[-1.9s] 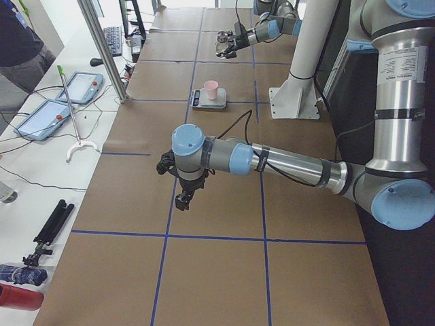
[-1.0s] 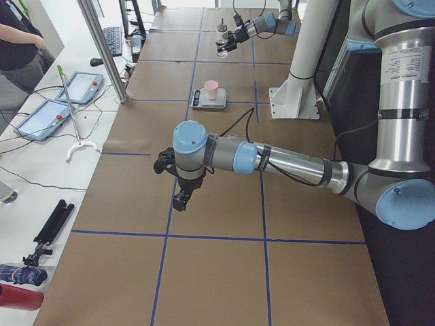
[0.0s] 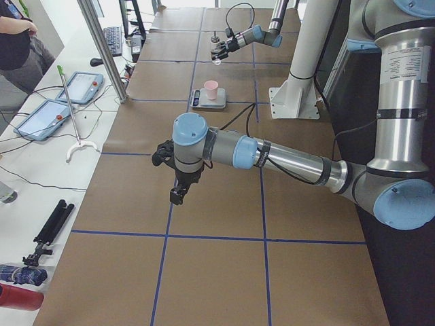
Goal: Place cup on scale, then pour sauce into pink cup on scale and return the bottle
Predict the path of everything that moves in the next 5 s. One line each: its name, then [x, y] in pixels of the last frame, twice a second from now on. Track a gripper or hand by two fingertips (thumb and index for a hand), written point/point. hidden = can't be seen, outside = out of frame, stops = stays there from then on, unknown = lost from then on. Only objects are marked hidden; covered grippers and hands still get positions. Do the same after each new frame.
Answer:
right gripper: [212, 54]/[213, 59] [211, 55]/[213, 60] [211, 56]/[212, 61] [210, 56]/[211, 62] [210, 56]/[211, 62] [210, 56]/[211, 62] [210, 54]/[212, 62] [211, 53]/[213, 61] [217, 51]/[219, 59] [223, 49]/[226, 57] [227, 46]/[230, 54]
hand on the left: [35, 28]/[36, 34] [33, 25]/[35, 31] [31, 23]/[33, 28] [30, 21]/[32, 26] [30, 19]/[32, 24] [30, 18]/[33, 23] [29, 16]/[32, 22] [29, 16]/[31, 22] [30, 20]/[32, 27] [31, 24]/[32, 31] [31, 32]/[32, 39]

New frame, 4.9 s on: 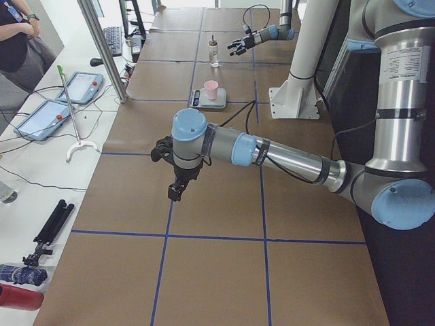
left gripper: [173, 201]/[179, 200] [173, 201]/[179, 200] [173, 201]/[179, 200] [174, 202]/[179, 201] [174, 202]/[180, 201] [176, 204]/[181, 203] [179, 211]/[184, 209] [183, 224]/[189, 222] [188, 237]/[193, 234] [191, 244]/[196, 241] [192, 248]/[197, 244]
right gripper: [228, 48]/[230, 55] [227, 41]/[230, 48] [225, 36]/[228, 42] [216, 31]/[217, 35] [207, 27]/[206, 29] [203, 19]/[202, 20] [207, 9]/[207, 10] [213, 9]/[212, 10] [218, 8]/[218, 10] stops
hand on the left: [32, 27]/[33, 35] [29, 48]/[31, 54] [26, 66]/[28, 71] [17, 70]/[19, 76] [9, 74]/[10, 80] [3, 77]/[5, 83] outside outside outside outside [2, 84]/[3, 88]
hand on the right: [33, 33]/[34, 38] [40, 32]/[43, 36] [47, 32]/[52, 35] outside outside outside outside outside [20, 54]/[25, 56] [19, 56]/[24, 59] [17, 60]/[21, 63]

